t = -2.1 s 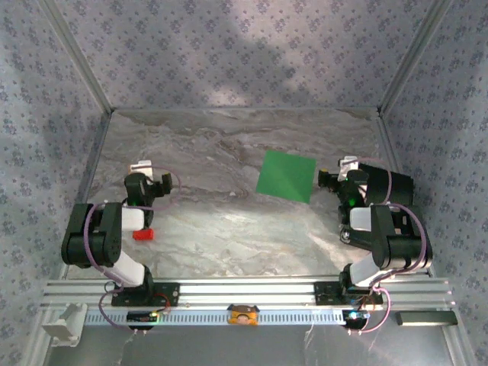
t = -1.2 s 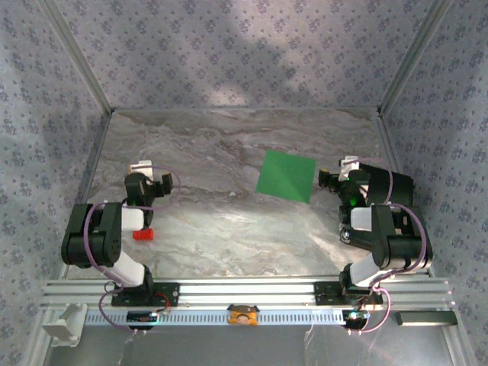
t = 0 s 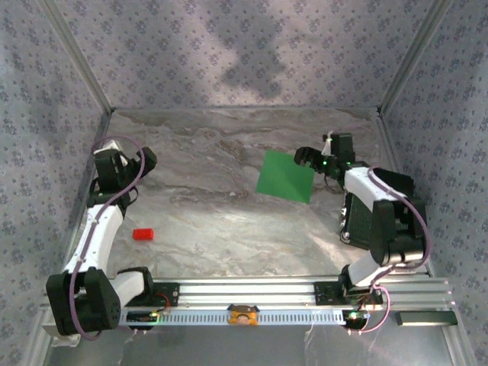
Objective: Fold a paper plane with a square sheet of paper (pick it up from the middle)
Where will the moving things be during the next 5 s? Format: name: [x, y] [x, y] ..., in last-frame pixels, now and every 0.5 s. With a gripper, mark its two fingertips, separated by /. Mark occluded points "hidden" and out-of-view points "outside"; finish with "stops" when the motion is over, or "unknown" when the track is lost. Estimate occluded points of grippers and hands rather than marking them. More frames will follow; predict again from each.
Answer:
green square paper: [287, 176] [287, 176] [281, 178] [264, 192] [257, 197] [250, 206] [242, 215] stops
robot's left gripper: [127, 169]/[148, 153] [168, 181]/[187, 169] [168, 185]/[189, 174] [167, 187]/[188, 176] [175, 191]/[196, 183] [174, 194]/[197, 186] [186, 199]/[208, 193] [203, 206]/[226, 203] [219, 213]/[244, 210] [223, 214]/[250, 211] [226, 216]/[253, 214]
robot's right gripper: [299, 156]/[320, 165] [280, 167]/[301, 175] [273, 179]/[293, 184] [253, 197]/[273, 200] [256, 194]/[274, 198] [251, 208]/[266, 209] [241, 222]/[255, 219] [263, 195]/[282, 196] [281, 185]/[305, 188] [281, 190]/[304, 194] [282, 191]/[305, 195]

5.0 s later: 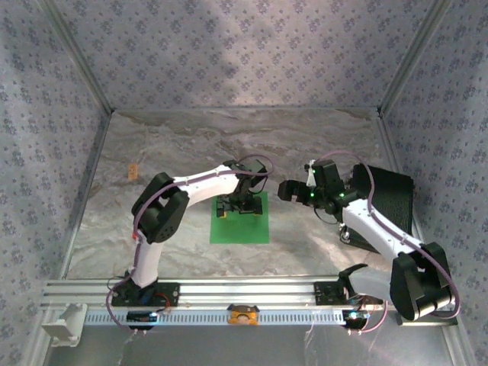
green square paper: [239, 217] [239, 217] [240, 217] [240, 217] [240, 217] [240, 217] [242, 210] [250, 200] [262, 195] [266, 198] [262, 208]
robot's left gripper: [226, 216]/[253, 214] [225, 217]/[251, 216] [226, 217]/[252, 216] [226, 217]/[252, 216] [227, 217]/[252, 216] [230, 216]/[247, 216] [234, 209]/[246, 207] [240, 199]/[250, 194] [254, 197]/[262, 191] [257, 200]/[265, 194] [253, 211]/[262, 205]
robot's right gripper: [282, 191]/[305, 195] [281, 192]/[304, 197] [281, 193]/[304, 198] [281, 194]/[304, 199] [280, 190]/[303, 194] [283, 186]/[306, 192] [289, 183]/[312, 191] [296, 183]/[318, 194] [307, 180]/[325, 194] [300, 179]/[317, 191] [295, 182]/[312, 194]

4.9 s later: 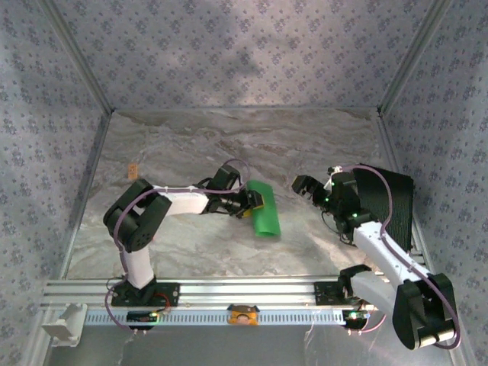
green square paper: [263, 208] [258, 208] [256, 207] [254, 210] stops
robot's left gripper: [255, 211]/[263, 205] [244, 211]/[258, 204] [238, 212]/[250, 207] [238, 214]/[250, 211] [238, 214]/[250, 211] [237, 214]/[250, 211] [238, 214]/[250, 211] [232, 211]/[248, 207] [237, 207]/[248, 201] [239, 211]/[249, 207] [238, 211]/[247, 208]
robot's right gripper: [296, 182]/[313, 194] [294, 183]/[311, 195] [283, 185]/[300, 195] [275, 192]/[292, 201] [270, 195]/[284, 202] [266, 204]/[272, 206] [261, 209]/[262, 210] [260, 212]/[261, 212] [260, 212]/[262, 213] [260, 212]/[262, 213] [263, 200]/[267, 202]

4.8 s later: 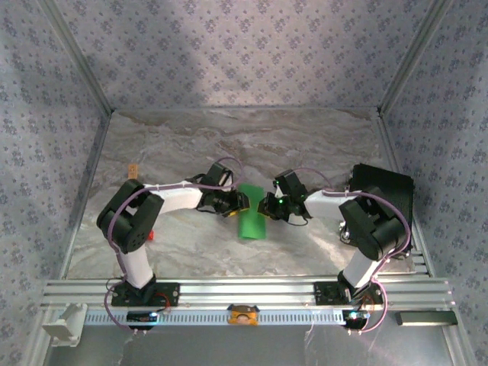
robot's right gripper: [259, 210]/[262, 212] [279, 188]/[283, 190] [282, 195]/[286, 198] [282, 195]/[286, 198] [281, 197]/[286, 200] [281, 197]/[286, 200] [280, 198]/[284, 200] [274, 204]/[275, 205] [278, 201]/[280, 203] [275, 202]/[276, 202] [260, 209]/[261, 209]

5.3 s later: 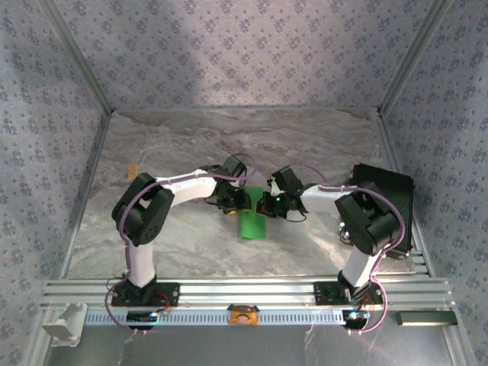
robot's left gripper: [238, 213]/[247, 211] [238, 212]/[248, 210] [246, 195]/[250, 193] [254, 199]/[254, 199] [250, 207]/[250, 207] [246, 210]/[246, 210] [246, 201]/[246, 201] [245, 201]/[245, 201] [242, 195]/[242, 195] [236, 187]/[236, 187] [235, 180]/[235, 180]

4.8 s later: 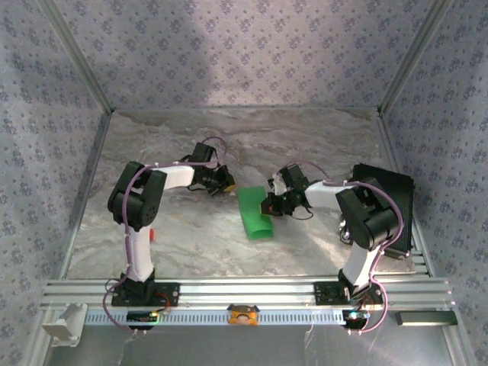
robot's left gripper: [234, 186]/[234, 186] [251, 195]/[251, 195] [248, 214]/[248, 214] [247, 214]/[247, 214] [247, 222]/[247, 222] [246, 219]/[246, 219] [249, 227]/[249, 227] [246, 228]/[246, 228] [250, 230]/[250, 230] [249, 234]/[249, 234] [247, 242]/[247, 242]

